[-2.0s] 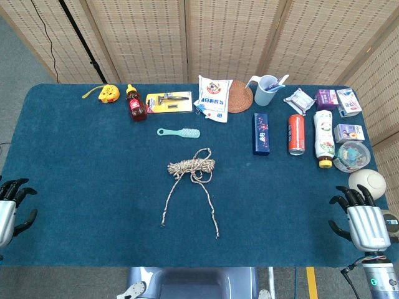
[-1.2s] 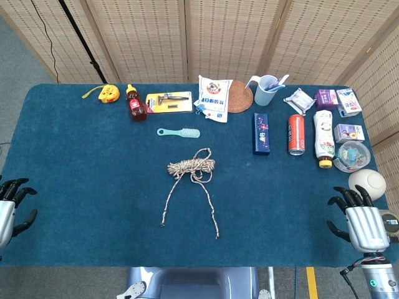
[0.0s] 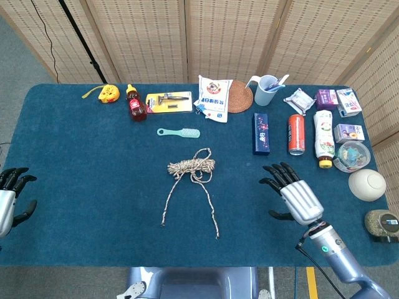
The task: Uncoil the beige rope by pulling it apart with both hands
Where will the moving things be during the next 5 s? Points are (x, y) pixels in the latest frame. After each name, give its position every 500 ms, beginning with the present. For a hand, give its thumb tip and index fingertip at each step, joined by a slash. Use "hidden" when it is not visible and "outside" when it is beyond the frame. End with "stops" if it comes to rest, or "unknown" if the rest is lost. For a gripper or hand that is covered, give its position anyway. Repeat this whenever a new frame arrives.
left hand: (35, 201)/(36, 179) (34, 196)/(35, 173) (29, 196)/(30, 171) (26, 197)/(26, 171) (25, 199)/(25, 173) (26, 199)/(27, 173) (30, 199)/(31, 173) (34, 199)/(35, 173) (36, 199)/(36, 173) (34, 200)/(35, 173) (31, 201)/(32, 174)
right hand: (270, 212)/(259, 182) (244, 219)/(229, 186) (229, 224)/(210, 188) (217, 225)/(195, 189) (211, 225)/(188, 188) (213, 218)/(192, 185) (220, 206)/(204, 181) (241, 196)/(226, 167) (259, 196)/(243, 160) (254, 201)/(238, 166) (248, 201)/(231, 168)

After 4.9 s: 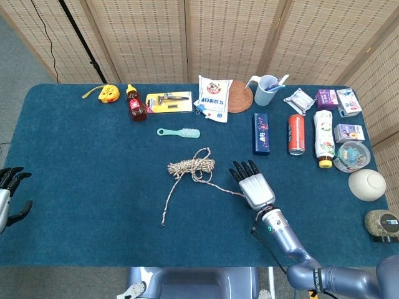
right hand: (246, 202)/(229, 169) (253, 196)/(239, 163) (266, 189)/(253, 158) (255, 193)/(246, 173) (242, 195)/(236, 181) (232, 193)/(227, 181) (230, 193)/(226, 180) (230, 193)/(227, 182) (232, 192)/(230, 183) stops

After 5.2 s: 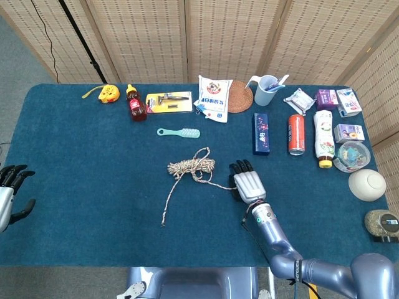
left hand: (34, 199)/(36, 173) (34, 199)/(36, 173) (47, 197)/(49, 175) (75, 196)/(81, 184) (117, 204)/(128, 195) (141, 212)/(154, 206) (154, 209)/(166, 207) (158, 205)/(168, 202) (163, 203)/(173, 200) (168, 202)/(178, 199) (171, 202)/(180, 200)
right hand: (233, 191)/(231, 186) (233, 191)/(231, 186) (234, 191)/(233, 186) (237, 189)/(236, 185) (242, 190)/(240, 186) (244, 191)/(242, 186) (246, 190)/(245, 186) (247, 189)/(246, 185) (248, 189)/(247, 184) (250, 188)/(249, 184) (252, 188)/(250, 183)

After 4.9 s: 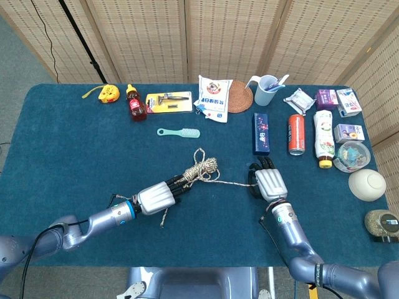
beige rope: (202, 174) (202, 174) (202, 174) (202, 174) (202, 174) (196, 174) (184, 175) (174, 175) (174, 176) (171, 175) (170, 173)
left hand: (171, 202)/(180, 200) (171, 202)/(179, 201) (170, 202)/(179, 201) (170, 202)/(178, 200) (169, 201)/(177, 199) (158, 193)/(165, 189) (135, 177)/(140, 171) (109, 164)/(114, 157) (81, 154)/(86, 146) (72, 147)/(75, 140) (82, 144)/(85, 137)
right hand: (252, 188)/(250, 183) (252, 188)/(250, 183) (251, 188)/(250, 184) (251, 188)/(250, 184) (252, 188)/(250, 183) (255, 184)/(253, 179) (264, 176)/(262, 171) (280, 170)/(278, 165) (299, 167)/(299, 161) (305, 165)/(304, 160) (294, 165)/(293, 159)

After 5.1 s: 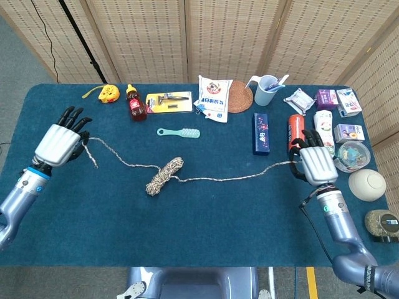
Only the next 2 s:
left hand: (84, 144)/(87, 136) (135, 153)/(140, 146) (136, 168)/(156, 135) (93, 174)/(103, 133) (51, 194)/(52, 151)
right hand: (292, 164)/(291, 159) (251, 166)/(250, 160) (239, 174)/(237, 140) (279, 173)/(277, 134) (319, 182)/(321, 148)

